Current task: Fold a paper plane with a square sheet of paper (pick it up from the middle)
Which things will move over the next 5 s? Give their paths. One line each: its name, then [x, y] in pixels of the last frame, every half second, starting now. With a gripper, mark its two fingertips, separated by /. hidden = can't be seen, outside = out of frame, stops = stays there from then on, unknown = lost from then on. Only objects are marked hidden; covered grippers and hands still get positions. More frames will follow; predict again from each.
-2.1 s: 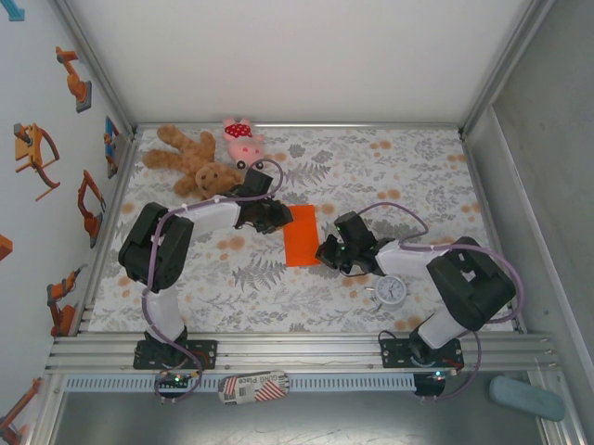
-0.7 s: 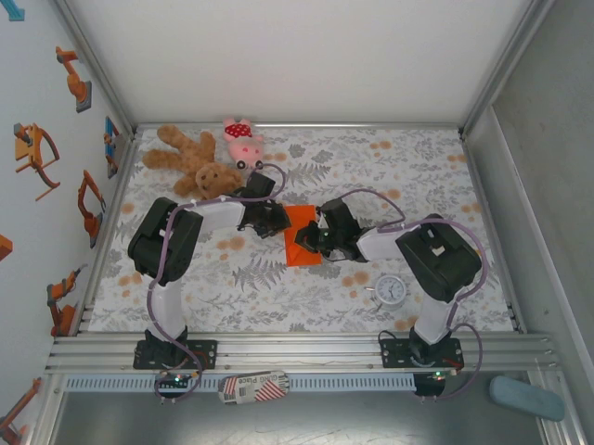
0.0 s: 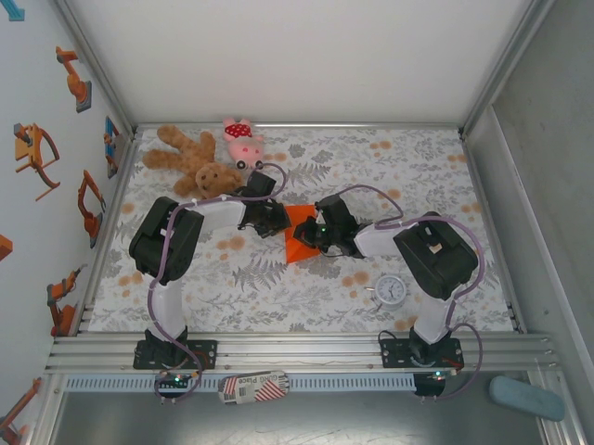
robot's left gripper: [287, 228]/[289, 227] [287, 228]/[290, 227] [287, 228]/[289, 227] [287, 229]/[289, 227] [287, 229]/[290, 227] [287, 229]/[289, 227] [287, 229]/[290, 228] [287, 229]/[290, 228] [287, 227]/[290, 226] [268, 206]/[274, 203] [281, 223]/[282, 222]

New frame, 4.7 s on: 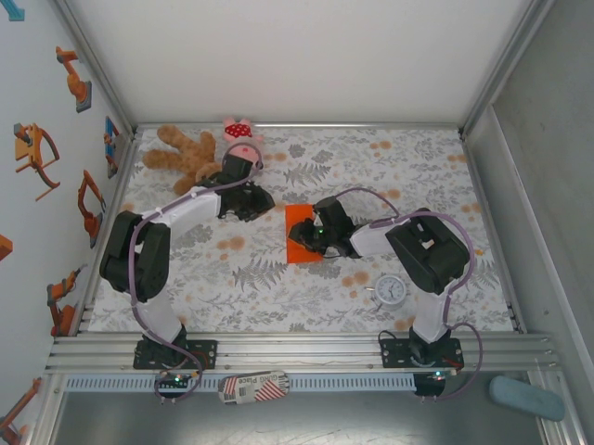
robot's left gripper: [267, 210]/[273, 207] [288, 227]/[289, 227] [290, 237]/[291, 237] stops
robot's right gripper: [289, 236]/[294, 240] [294, 241]/[294, 241] [294, 241]/[294, 241] [295, 242]/[295, 242] [298, 240]/[298, 240] [307, 244]/[307, 244] [314, 234]/[314, 234] [302, 237]/[302, 237] [322, 233]/[322, 233] [314, 228]/[314, 228] [307, 238]/[307, 238]

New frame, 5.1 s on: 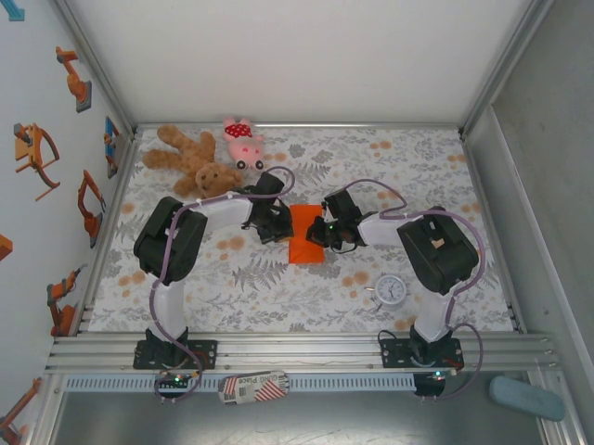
robot's left gripper: [291, 237]/[291, 237] [295, 232]/[298, 231] [300, 247]/[301, 246] [300, 250]/[302, 249] [302, 249]/[303, 248] [300, 250]/[301, 250] [298, 251]/[300, 251] [295, 254]/[297, 254] [292, 255]/[293, 254] [290, 256]/[291, 255] [283, 256]/[284, 256]

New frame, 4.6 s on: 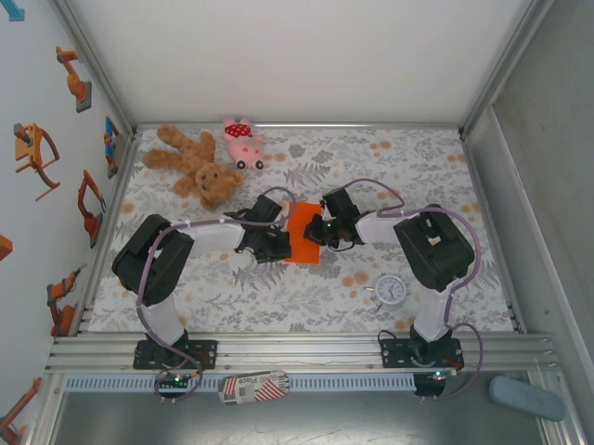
robot's left gripper: [289, 257]/[289, 257] [286, 252]/[287, 252] [292, 251]/[293, 251] [292, 251]/[292, 251] [292, 251]/[292, 251] [292, 251]/[292, 251] [291, 251]/[291, 251] [290, 256]/[291, 256] [280, 252]/[283, 251] [289, 233]/[295, 231] [286, 238]/[292, 235]
robot's right gripper: [305, 237]/[305, 237] [305, 237]/[305, 237] [305, 237]/[305, 237] [303, 238]/[303, 238] [301, 245]/[301, 245] [326, 228]/[326, 228] [306, 238]/[306, 239] [305, 239]/[305, 239] [306, 236]/[307, 236] [309, 232]/[319, 239] [307, 232]/[315, 239]

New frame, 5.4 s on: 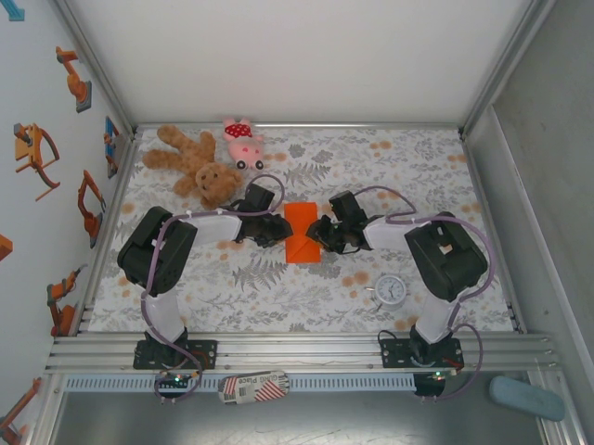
orange paper sheet: [302, 233] [302, 233] [300, 229] [292, 202] [285, 183] [284, 181] [283, 186] [270, 193] hidden [264, 223] [264, 223]
robot's left gripper: [287, 238]/[292, 235] [287, 238]/[292, 235] [277, 230]/[286, 224] [252, 209]/[268, 195] [265, 206]/[277, 193] [276, 199]/[281, 192] [277, 196]/[278, 195] [257, 203]/[259, 202] [239, 211]/[241, 211] [269, 231]/[276, 233] [260, 222]/[280, 217]
robot's right gripper: [307, 236]/[314, 241] [302, 232]/[305, 235] [301, 229]/[301, 229] [297, 190]/[297, 190] [291, 180]/[291, 180] [290, 179]/[290, 179] [297, 180]/[298, 184] [325, 197]/[333, 204] [355, 202]/[366, 208] [366, 213]/[377, 219] [335, 226]/[344, 229]

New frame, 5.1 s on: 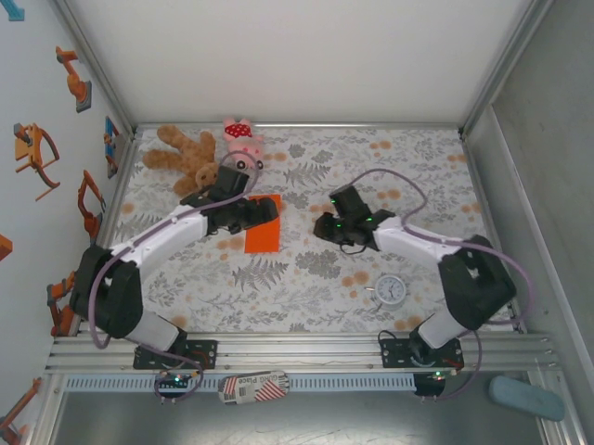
orange paper sheet: [264, 223] [264, 223] [281, 230] [294, 235] stops
robot's left gripper: [250, 221]/[273, 214] [207, 236]/[233, 220] [211, 238]/[236, 222] [232, 241]/[255, 225] [265, 248]/[282, 235] [278, 256]/[287, 250] [285, 253]/[291, 248] [282, 240]/[286, 236] [286, 238]/[287, 237] stops
robot's right gripper: [317, 230]/[324, 232] [265, 228]/[268, 228] [268, 236]/[272, 236] [299, 240]/[304, 241] [304, 234]/[310, 235] [306, 239]/[309, 240] [304, 239]/[307, 240] [304, 239]/[307, 240] [304, 238]/[308, 240] [308, 226]/[320, 226] [292, 254]/[310, 240]

